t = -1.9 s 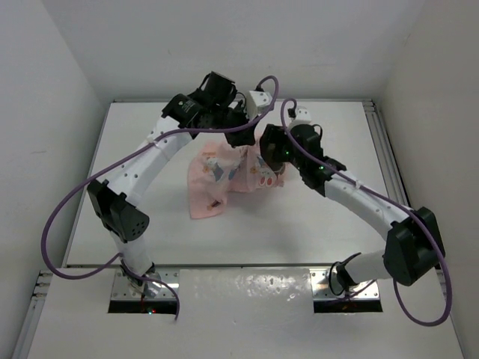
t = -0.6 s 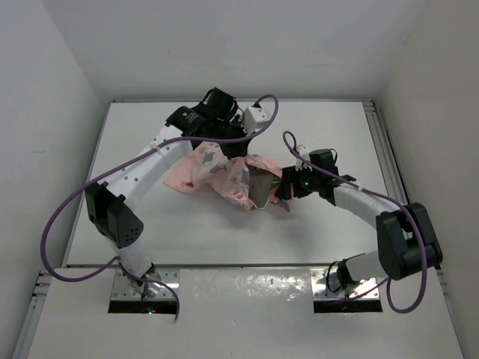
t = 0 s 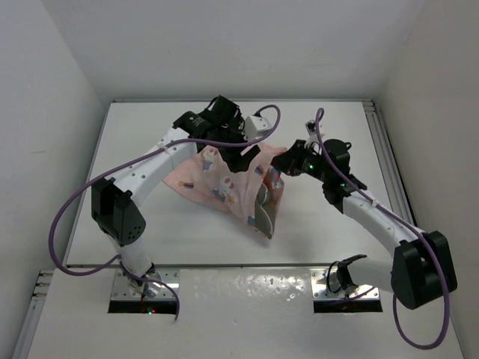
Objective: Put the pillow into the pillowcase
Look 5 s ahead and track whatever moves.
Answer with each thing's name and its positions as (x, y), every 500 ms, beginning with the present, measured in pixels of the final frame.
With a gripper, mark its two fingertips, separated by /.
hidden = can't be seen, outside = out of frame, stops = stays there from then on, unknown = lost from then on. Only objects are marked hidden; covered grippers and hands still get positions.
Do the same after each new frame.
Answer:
pink rabbit-print pillowcase: (231, 185) (237, 162) (250, 157) (252, 163) (253, 165) (252, 163) (249, 162) (245, 160) (257, 156) (264, 174) (261, 189)
grey pillow with white piping: (240, 193) (254, 157) (263, 154) (265, 161) (266, 164) (262, 165) (259, 164) (256, 161) (262, 153) (264, 168) (260, 182)
robot's left gripper: (240, 153)/(248, 170) (239, 141)/(246, 162) (234, 97)/(251, 128) (249, 122)/(258, 148) (259, 142)/(260, 143) (250, 139)/(251, 140) (245, 137)/(246, 138) (244, 136)/(245, 138) (238, 127)/(240, 128) (243, 145)/(245, 147) (239, 173)/(245, 188)
robot's right gripper: (270, 159)/(270, 159) (250, 116)/(250, 116) (246, 113)/(247, 113) (249, 123)/(250, 123) (257, 123)/(258, 123) (289, 120)/(317, 117) (297, 190)/(310, 183) (281, 192)/(291, 186) (294, 153)/(295, 153) (296, 138)/(297, 137) (270, 176)/(271, 176)

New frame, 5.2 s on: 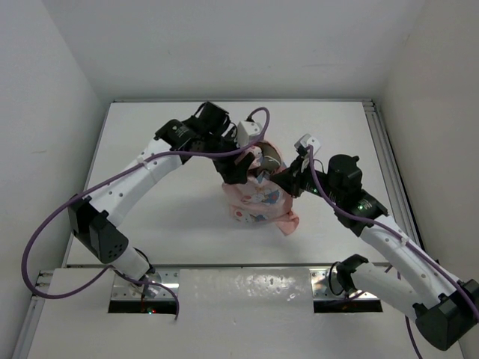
pink rabbit-print pillowcase: (260, 190) (258, 188) (257, 186) (258, 188) (252, 180) (246, 173) (242, 169) (239, 168) (239, 145) (238, 153) (216, 165)
grey pillow with white piping: (260, 183) (258, 182) (257, 180) (257, 180) (252, 176) (247, 172) (244, 171) (244, 173) (239, 153) (234, 163) (211, 169)
robot's left gripper: (239, 165)/(247, 182) (247, 149)/(248, 152) (231, 142)/(242, 168) (221, 156)/(222, 159) (210, 132)/(212, 135) (208, 108)/(210, 110) (206, 136)/(216, 158) (199, 160)/(199, 162) (187, 78)/(189, 80) (192, 88)/(194, 90) (208, 92)/(210, 93)
robot's right gripper: (270, 177)/(270, 176) (268, 178)/(268, 178) (272, 173)/(273, 172) (273, 173)/(273, 172) (278, 170)/(279, 170) (287, 131)/(288, 130) (276, 152)/(277, 151) (279, 150)/(279, 150) (298, 115)/(299, 115) (292, 116)/(300, 111) (281, 130)/(292, 121)

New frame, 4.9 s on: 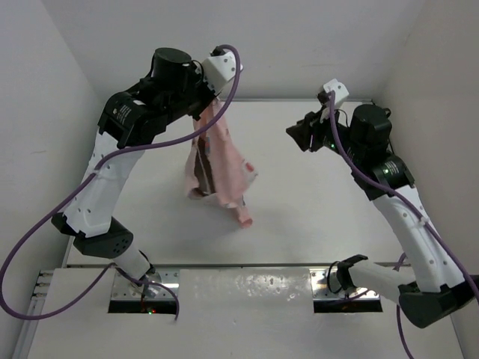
pink rabbit-print pillowcase: (217, 166) (213, 163) (208, 164) (213, 165) (216, 147) (206, 137) (207, 135) (214, 144) (221, 154) (232, 169) (239, 191)
grey pillow with white piping: (211, 169) hidden hidden hidden hidden (199, 135) (205, 136) (213, 146) (222, 157) (233, 176) hidden
robot's left gripper: (208, 92)/(209, 93) (208, 88)/(209, 90) (203, 85)/(205, 86) (198, 82)/(200, 84) (189, 62)/(190, 63) (193, 87)/(194, 89) (195, 100)/(197, 101) (199, 105)/(201, 107) (196, 111)/(197, 113) (210, 160)/(210, 163) (215, 178)/(215, 203)
robot's right gripper: (287, 129)/(296, 122) (234, 163)/(250, 136) (194, 154)/(210, 137) (199, 140)/(199, 139) (293, 11)/(294, 11) (257, 104)/(272, 97) (212, 176)/(231, 154) (206, 149)/(232, 136) (232, 140)/(233, 139) (262, 156)/(263, 155) (283, 185)/(303, 167)

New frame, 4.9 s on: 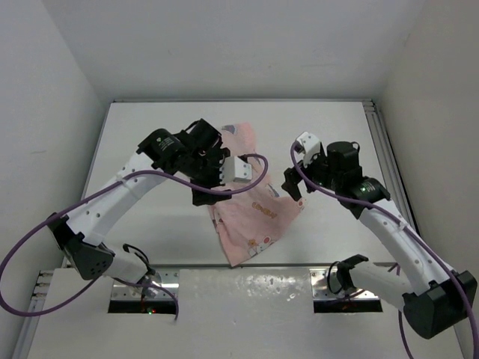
pink rabbit-print pillowcase: (239, 191) (238, 190) (237, 190) (238, 189) (244, 182) (248, 178) stops
robot's left gripper: (215, 178)/(214, 204) (187, 163)/(202, 182) (159, 145)/(180, 149) (170, 148)/(177, 148) (158, 165)/(160, 165) (144, 189)/(151, 192) (159, 166)/(175, 172) (171, 167)/(172, 167) (157, 167)/(159, 167) (156, 175)/(173, 181) (165, 166)/(180, 174)
robot's right gripper: (282, 185)/(302, 166) (284, 181)/(305, 182) (298, 196)/(314, 208) (300, 197)/(301, 198) (323, 180)/(323, 181) (316, 132)/(326, 142) (309, 183)/(323, 191) (286, 223)/(306, 228) (302, 210)/(302, 211) (301, 214)/(301, 214) (301, 217)/(301, 217)

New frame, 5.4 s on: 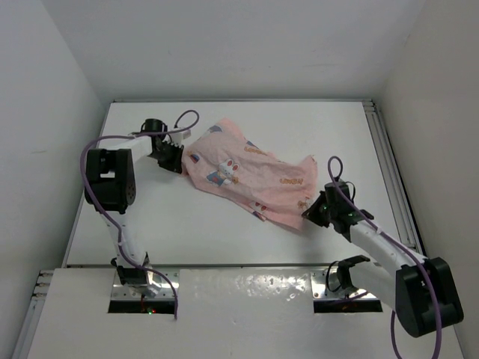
pink rabbit-print pillowcase: (248, 175) (248, 174) (250, 174) (239, 172) (227, 172) (221, 173) (219, 174) (218, 166) (221, 148) (226, 143) (236, 107)
robot's left gripper: (180, 172)/(181, 172) (164, 162)/(182, 172) (177, 162)/(192, 169) (185, 167)/(186, 168) (160, 144)/(162, 146) (138, 201)/(150, 210) (141, 209)/(156, 216) (152, 209)/(154, 210) (140, 110)/(141, 111) (156, 129)/(157, 130) (169, 87)/(170, 87)
robot's right gripper: (303, 214)/(303, 215) (305, 212)/(306, 213) (307, 209)/(308, 209) (313, 205)/(313, 205) (319, 145)/(320, 145) (273, 200)/(298, 198) (278, 195)/(298, 197) (293, 193)/(294, 193) (307, 98)/(308, 98) (310, 107)/(311, 107) (311, 64)/(312, 64)

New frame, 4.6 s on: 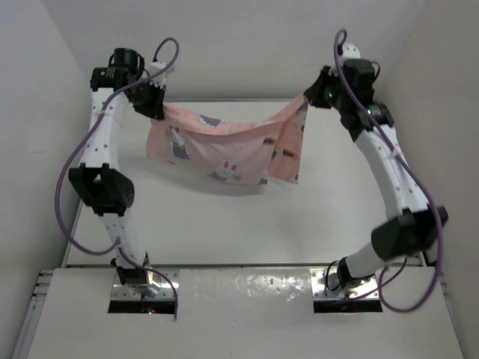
pink rabbit-print pillowcase: (228, 146) (239, 93) (230, 168) (230, 175) (230, 179) (230, 179) (226, 172) stops
robot's left gripper: (161, 117)/(163, 117) (171, 92)/(172, 92) (162, 199)/(163, 199) (139, 215)/(152, 223) (146, 136)/(152, 138) (155, 148)/(165, 149) (161, 131)/(162, 131) (152, 125)/(167, 125) (103, 108)/(130, 109) (102, 148)/(130, 146) (99, 151)/(128, 148)
robot's right gripper: (307, 92)/(308, 92) (310, 86)/(311, 86) (300, 205)/(300, 205) (292, 206)/(311, 213) (289, 155)/(292, 156) (279, 160)/(281, 161) (287, 146)/(288, 147) (290, 142)/(301, 148) (313, 152)/(340, 159) (334, 170)/(361, 182) (341, 174)/(369, 187)

